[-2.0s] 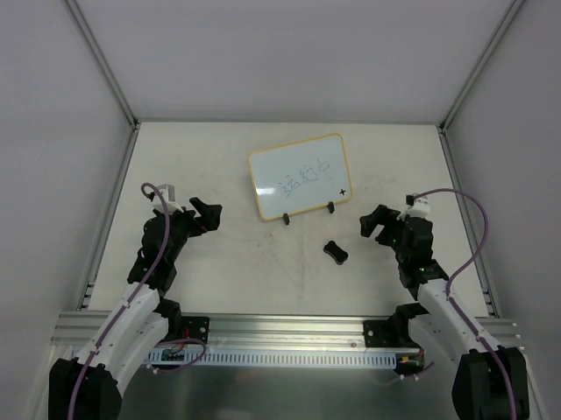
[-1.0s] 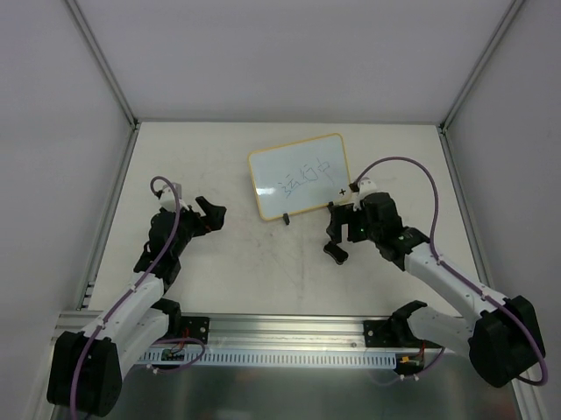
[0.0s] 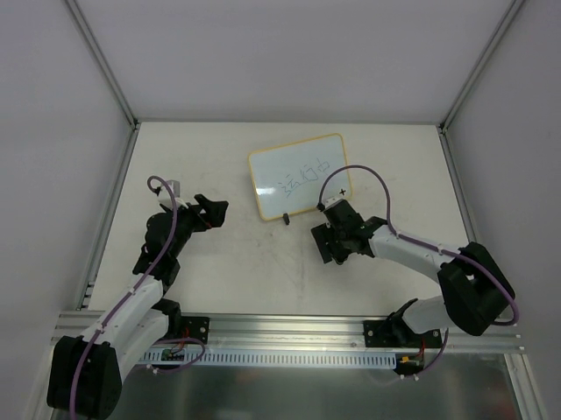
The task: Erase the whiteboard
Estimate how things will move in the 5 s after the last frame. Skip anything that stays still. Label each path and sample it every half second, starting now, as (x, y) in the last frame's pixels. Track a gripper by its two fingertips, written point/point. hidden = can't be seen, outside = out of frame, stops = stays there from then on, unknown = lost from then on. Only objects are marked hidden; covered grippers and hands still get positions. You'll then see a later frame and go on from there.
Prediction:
black bone-shaped eraser: (336, 253) (336, 253) (333, 253) (328, 244) (316, 218) (312, 199) (309, 190) (305, 188) (300, 188) (295, 186) (289, 184)
robot's left gripper: (203, 204)/(226, 201) (203, 204)/(226, 201) (203, 205)/(226, 203) (212, 197)/(234, 198) (224, 174)/(242, 177) (237, 161)/(251, 167) (245, 159)/(256, 164) (254, 161)/(259, 166) (257, 165)/(259, 168) (260, 167)/(261, 167) (261, 168)/(261, 168)
robot's right gripper: (323, 256)/(344, 247) (325, 256)/(339, 250) (328, 255)/(336, 252) (323, 244)/(331, 241) (313, 216)/(320, 213) (310, 198)/(317, 195) (307, 188)/(315, 185) (303, 190)/(311, 187) (298, 189)/(305, 186) (293, 189)/(300, 186) (286, 185)/(293, 182)

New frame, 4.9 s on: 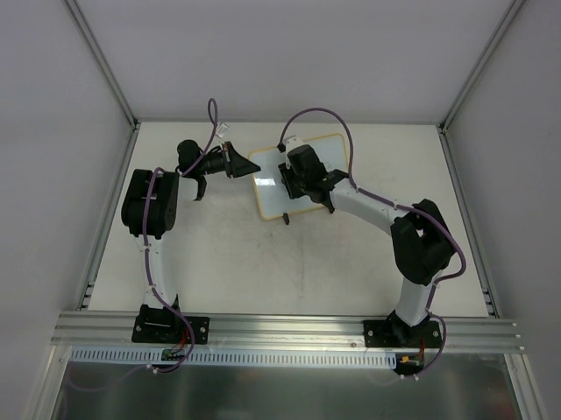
black bone-shaped eraser: (290, 185) (284, 180) (282, 188) (284, 197) (287, 196) (303, 191) (302, 190) (289, 190) (288, 192) (308, 182) (321, 179)
robot's right gripper: (287, 187)/(294, 184) (281, 181)/(288, 178) (279, 187)/(286, 184) (283, 198)/(290, 195) (285, 198)/(292, 196) (303, 192)/(310, 191) (301, 193)/(308, 191) (285, 196)/(292, 194) (286, 195)/(292, 193) (304, 184)/(311, 183) (320, 180)/(327, 180)

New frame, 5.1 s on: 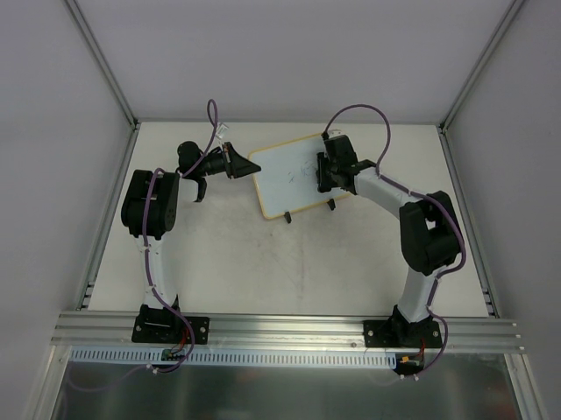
black bone-shaped eraser: (323, 178) (297, 180) (278, 186) (275, 186) (299, 173) (325, 173) (341, 176) (342, 181) (336, 184) (338, 182) (343, 177)
robot's right gripper: (319, 180)/(326, 180) (293, 183)/(300, 181) (271, 189)/(278, 187) (269, 190)/(276, 188) (297, 174)/(304, 173) (329, 174)/(336, 175) (347, 177)/(353, 179) (336, 183)/(343, 183) (328, 186)/(335, 186) (337, 182)/(344, 183) (341, 176)/(348, 177)

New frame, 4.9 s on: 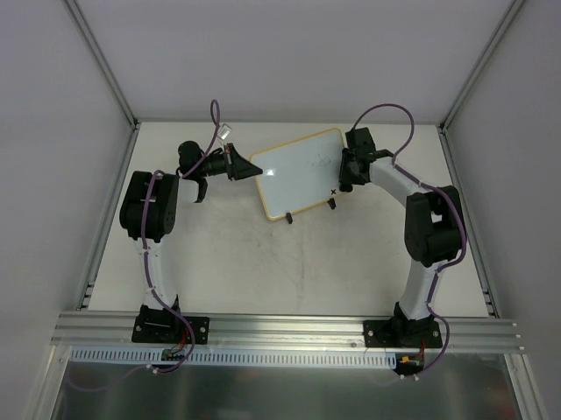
black bone-shaped eraser: (345, 179) (334, 167) (307, 172) (297, 172) (306, 166) (329, 160) (335, 161) (312, 162) (300, 162) (316, 161) (332, 161)
robot's right gripper: (342, 179)/(349, 180) (329, 168)/(336, 168) (307, 172)/(314, 172) (287, 176)/(294, 174) (303, 166)/(310, 166) (326, 159)/(332, 160) (331, 159)/(337, 161) (305, 161)/(312, 161) (294, 164)/(301, 163) (314, 159)/(320, 159) (330, 161)/(337, 162)

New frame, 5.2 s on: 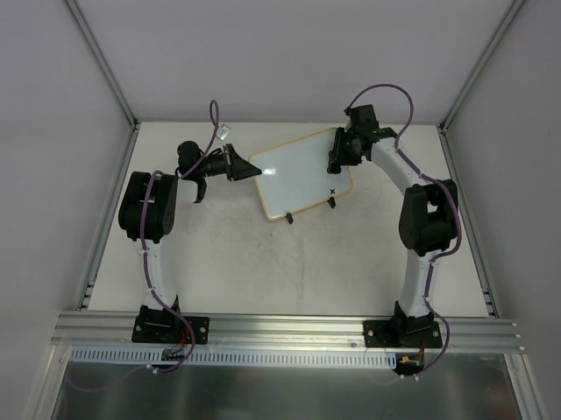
black bone-shaped eraser: (334, 162) (333, 172) (321, 186) (310, 205) (318, 217) (346, 240) (348, 249) stops
robot's left gripper: (262, 171)/(262, 171) (262, 171)/(262, 171) (262, 171)/(262, 171) (262, 171)/(262, 171) (262, 171)/(262, 171) (262, 170)/(262, 171) (261, 169)/(262, 170) (258, 166)/(260, 169) (251, 164)/(253, 168) (228, 157)/(238, 165) (212, 189)/(231, 191)
robot's right gripper: (331, 161)/(337, 162) (328, 172)/(334, 173) (316, 187)/(322, 187) (304, 207)/(310, 208) (313, 215)/(320, 215) (345, 242)/(352, 242) (345, 249)/(355, 248) (338, 250)/(361, 249) (338, 246)/(361, 245) (343, 231)/(372, 229) (345, 232)/(373, 230)

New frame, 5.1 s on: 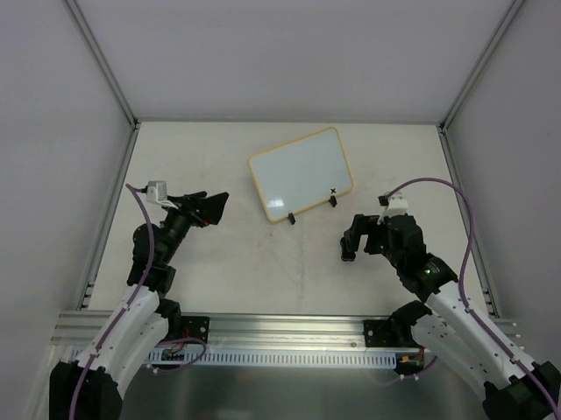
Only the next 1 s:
robot's left gripper: (206, 192)/(226, 193) (195, 221)/(219, 217) (196, 223)/(219, 219)

